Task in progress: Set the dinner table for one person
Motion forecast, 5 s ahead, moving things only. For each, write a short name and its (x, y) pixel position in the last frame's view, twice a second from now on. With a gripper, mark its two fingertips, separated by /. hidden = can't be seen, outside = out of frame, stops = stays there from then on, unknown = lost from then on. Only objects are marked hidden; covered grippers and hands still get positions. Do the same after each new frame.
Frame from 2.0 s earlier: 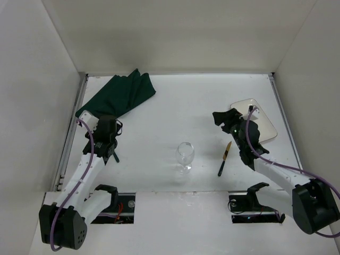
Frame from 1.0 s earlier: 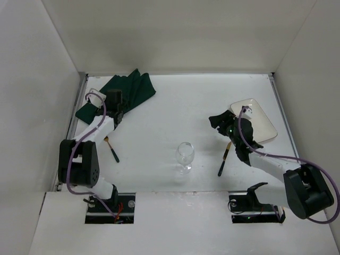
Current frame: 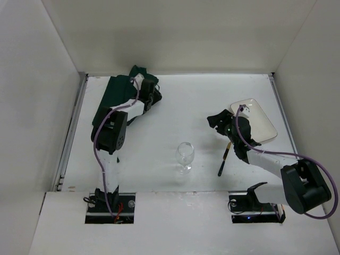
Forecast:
dark green cloth placemat: (124, 96) (162, 102) (166, 107) (166, 107) (166, 107) (166, 107) (167, 112) (170, 120) (174, 124) (174, 126) (173, 127)
robot's left gripper: (157, 97)/(158, 96) (197, 118)/(199, 117) (174, 118)/(179, 115) (130, 134)/(135, 128) (126, 136)/(130, 129) (127, 129)/(128, 127) (130, 137)/(130, 136) (131, 146)/(132, 145) (135, 151)/(136, 150) (128, 154)/(131, 151) (135, 146)/(137, 144)
robot's right gripper: (208, 117)/(216, 122) (207, 117)/(217, 122) (207, 122)/(213, 126) (207, 124)/(212, 127) (204, 127)/(209, 131) (205, 133)/(206, 134) (210, 136)/(211, 136) (217, 140)/(217, 140) (221, 146)/(222, 146) (222, 150)/(225, 152) (218, 139)/(224, 142)

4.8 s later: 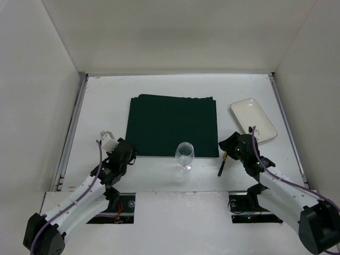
white rectangular plate: (254, 121) (254, 121) (254, 121) (254, 121) (254, 121) (254, 120) (254, 119) (253, 116) (247, 119) (243, 120) (243, 118)
robot's left gripper: (129, 151)/(134, 146) (145, 142)/(146, 141) (153, 135)/(154, 134) (151, 136)/(153, 135) stops
robot's right gripper: (219, 143)/(226, 148) (217, 138)/(218, 138) (238, 125)/(243, 134) (239, 119)/(240, 127) (246, 122)/(246, 129) (244, 121)/(245, 127) (246, 130)/(246, 136) (260, 132)/(260, 138) (260, 130)/(260, 134) (259, 127)/(258, 133) (257, 131)/(257, 131)

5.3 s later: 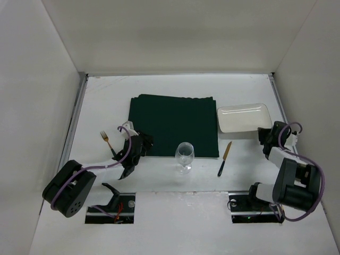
white rectangular plate: (244, 118) (226, 115) (192, 120) (181, 119) (178, 121) (176, 123) (174, 124) (173, 124) (172, 126) stops
robot's left gripper: (149, 137)/(151, 136) (147, 138)/(153, 135) (149, 129)/(155, 125) (155, 130)/(160, 127) (156, 125)/(158, 124) (152, 126)/(153, 125) (149, 124)/(150, 123) (148, 124)/(149, 123) (139, 123)/(144, 120) (126, 139)/(130, 136) (125, 142)/(129, 139)
robot's right gripper: (259, 128)/(259, 128) (243, 120)/(243, 120) (209, 126)/(209, 126) (196, 124)/(196, 124) (194, 127)/(194, 127) (189, 133)/(189, 134) (185, 135)/(186, 138) (187, 135)/(190, 141) (205, 132)/(209, 137) (215, 124)/(217, 125) (188, 142)/(197, 138)

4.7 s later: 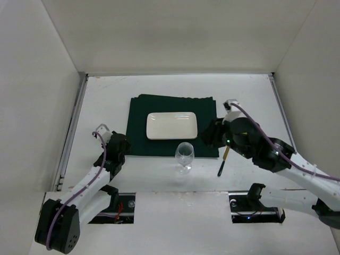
clear wine glass: (185, 157) (185, 157) (185, 157) (184, 154) (184, 154) (184, 154) (189, 147) (202, 116) (208, 100) stops
robot's left gripper: (121, 142)/(124, 139) (129, 139)/(133, 136) (137, 137)/(141, 135) (138, 135)/(142, 133) (139, 135)/(142, 133) (139, 135)/(143, 133) (139, 135)/(143, 133) (141, 135)/(144, 133) (141, 137)/(144, 135) stops
robot's right gripper: (198, 133)/(206, 131) (187, 143)/(195, 139) (186, 144)/(190, 142) (190, 141)/(191, 140) (189, 140)/(193, 138) (191, 141)/(191, 141) (200, 134)/(200, 134) (221, 99)/(221, 99) (219, 89)/(219, 89) (218, 88)/(218, 88) (215, 85)/(223, 84)

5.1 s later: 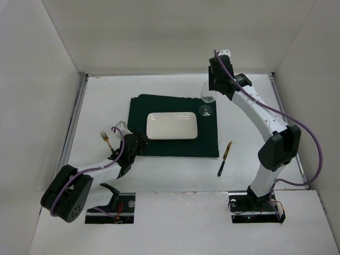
gold knife with dark handle: (225, 158) (225, 158) (225, 158) (225, 158) (223, 157) hidden (222, 157) (223, 157) (224, 156) (229, 137) (210, 132)
robot's right gripper: (216, 84)/(225, 84) (230, 125)/(233, 126) (223, 158)/(228, 160) (221, 162)/(224, 163) (217, 166)/(220, 167) (212, 171)/(216, 173) (214, 167)/(218, 169) (217, 167)/(219, 168) (220, 165)/(220, 166) (226, 147)/(226, 147) (209, 142)/(209, 142)

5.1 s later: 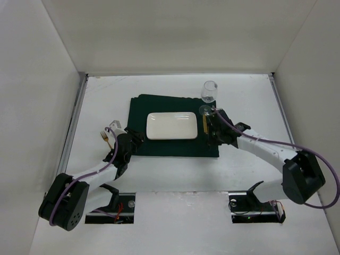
robot's left gripper: (139, 135)/(142, 133) (139, 136)/(142, 133) (139, 136)/(142, 134) (138, 136)/(142, 133) (134, 135)/(138, 132) (113, 143)/(121, 137) (104, 157)/(111, 151) (108, 161)/(114, 156) (112, 160)/(116, 156) (113, 158)/(116, 155) (111, 155)/(113, 153)
robot's right gripper: (208, 142)/(208, 142) (207, 143)/(207, 143) (206, 144)/(209, 144) (205, 134)/(216, 135) (208, 130)/(208, 130) (201, 127)/(201, 127) (204, 133)/(204, 133) (200, 134)/(201, 133) (199, 135)/(200, 135) stops

